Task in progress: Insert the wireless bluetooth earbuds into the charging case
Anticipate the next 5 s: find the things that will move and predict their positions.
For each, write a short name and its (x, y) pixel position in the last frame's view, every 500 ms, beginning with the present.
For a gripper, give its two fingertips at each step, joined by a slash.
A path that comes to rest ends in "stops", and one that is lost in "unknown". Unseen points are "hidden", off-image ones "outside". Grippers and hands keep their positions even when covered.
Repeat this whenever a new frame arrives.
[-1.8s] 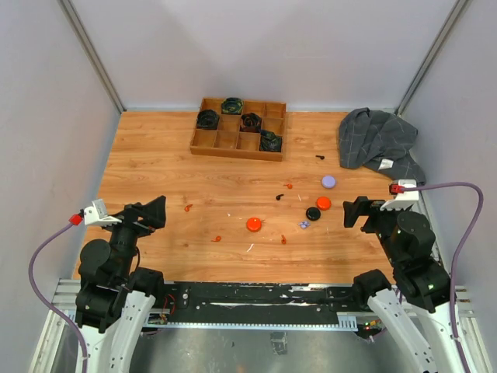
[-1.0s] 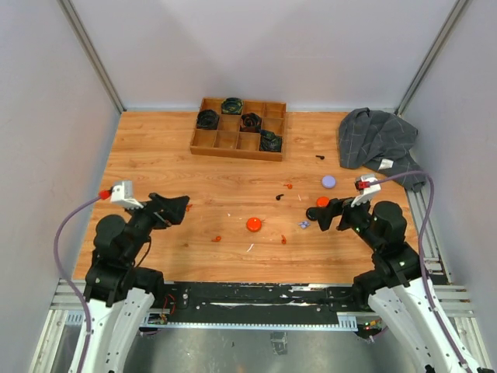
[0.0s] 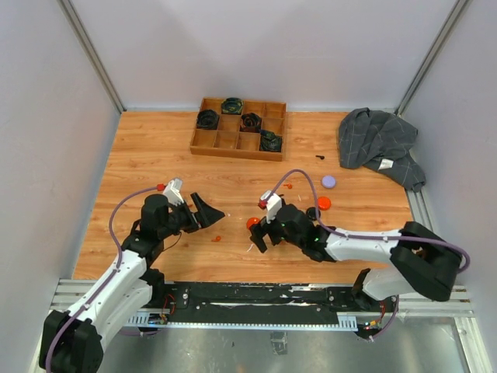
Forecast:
orange charging case: (254, 225) hidden hidden hidden hidden (243, 226) (240, 227) (238, 228) (241, 225) (247, 217) (256, 209)
robot's left gripper: (208, 219)/(223, 213) (208, 220)/(223, 213) (208, 221)/(224, 214) (210, 220)/(225, 213) (215, 222)/(229, 214) (222, 225)/(232, 221) (228, 226)/(236, 224) (233, 226)/(237, 225) (237, 222)/(239, 222) (244, 213)/(246, 217) (253, 203)/(255, 209)
robot's right gripper: (251, 237)/(270, 219) (242, 229)/(264, 216) (247, 231)/(263, 222) (248, 229)/(260, 223) (246, 232)/(256, 224) (240, 233)/(248, 221) (236, 235)/(242, 222) (236, 236)/(242, 223) (238, 237)/(248, 216) (255, 232)/(259, 211) (259, 233)/(260, 214)

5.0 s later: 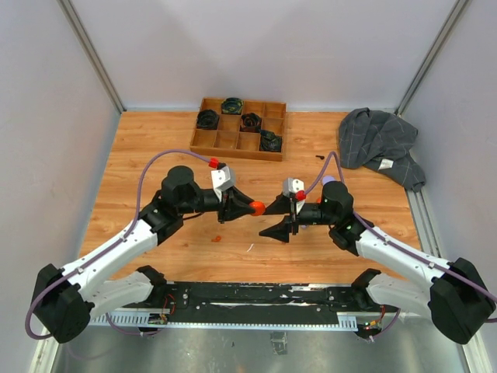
orange charging case: (257, 208) (262, 218) (262, 218) (262, 218) (261, 221) (262, 221) (264, 218) (265, 215) (267, 212) (269, 208) (271, 205)
robot's left gripper: (254, 204)/(255, 210) (259, 214)/(260, 220) (259, 215)/(260, 221) (259, 215)/(260, 221) (258, 204)/(262, 227) (256, 202)/(263, 224) (253, 199)/(262, 220) (248, 191)/(260, 210) (231, 195)/(251, 205) (216, 229)/(238, 232) (214, 236)/(236, 238)
robot's right gripper: (259, 233)/(260, 214) (261, 228)/(261, 213) (260, 226)/(260, 217) (260, 225)/(260, 219) (260, 227)/(260, 220) (261, 227)/(261, 221) (261, 226)/(261, 220) (262, 227)/(262, 220) (266, 220)/(267, 214) (269, 214)/(271, 208) (269, 214)/(272, 208)

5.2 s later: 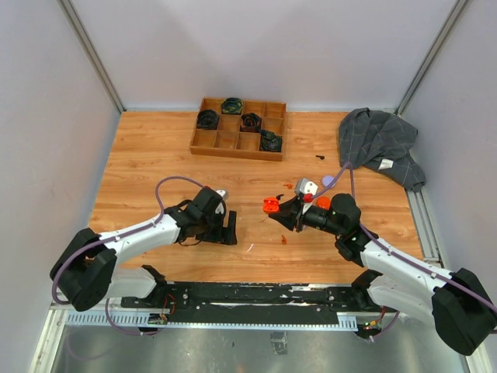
orange earbud: hidden hidden hidden hidden hidden hidden hidden (263, 200) (273, 203) stops
robot's left gripper: (216, 239)/(236, 242) (218, 245)/(234, 246) (219, 246)/(232, 248) (220, 244)/(229, 246) (222, 243)/(227, 245) (224, 236)/(228, 238) (243, 210)/(246, 212) (261, 199)/(263, 202) (273, 202)/(275, 206) stops

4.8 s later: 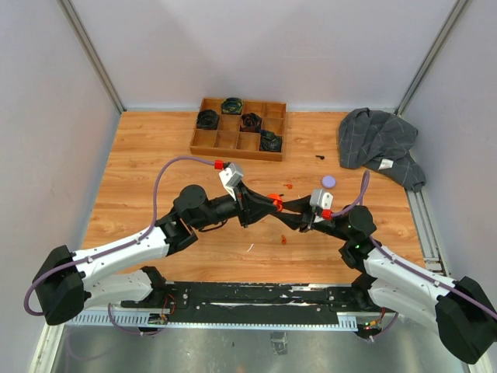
orange charging case: (274, 202) (275, 203) (275, 203) (273, 204) (273, 205) (272, 206) (271, 207) (269, 208) (267, 210) (270, 205) (270, 204)
orange earbud: (276, 204) (276, 204) (275, 204) (273, 204) hidden hidden hidden hidden (267, 212) (270, 207) (270, 207)
robot's left gripper: (275, 203)/(277, 206) (274, 203)/(276, 207) (271, 200)/(276, 206) (270, 203)/(275, 207) (273, 204)/(278, 209) (272, 206)/(279, 214) (273, 206)/(281, 216) (271, 202)/(282, 216) (250, 185)/(266, 198) (203, 190)/(224, 188) (186, 197)/(206, 189)

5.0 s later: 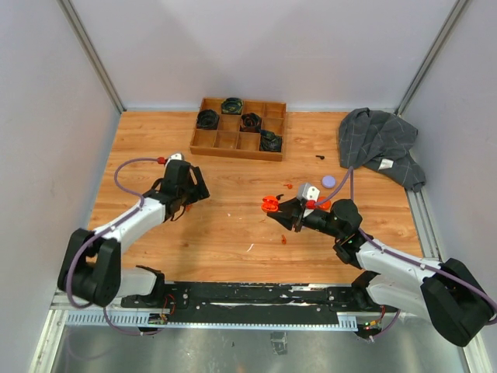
robot's left gripper: (186, 197)/(206, 190) (188, 201)/(208, 195) (192, 205)/(210, 200) (188, 209)/(207, 204) (180, 203)/(201, 198) (179, 207)/(200, 202) (181, 210)/(201, 205) (181, 210)/(199, 206) (180, 209)/(192, 207) (182, 208)/(188, 207) (187, 208)/(191, 207)

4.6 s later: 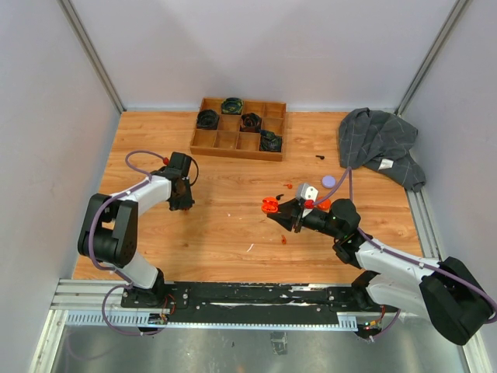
robot's left gripper: (183, 208)/(187, 207) (191, 205)/(195, 204) (223, 200)/(228, 200) (246, 198)/(250, 198) (261, 193)/(265, 193) (268, 192)/(272, 193) (268, 192)/(272, 193) (267, 194)/(276, 195) (258, 192)/(276, 196) (254, 187)/(269, 192) (269, 202)/(279, 208)

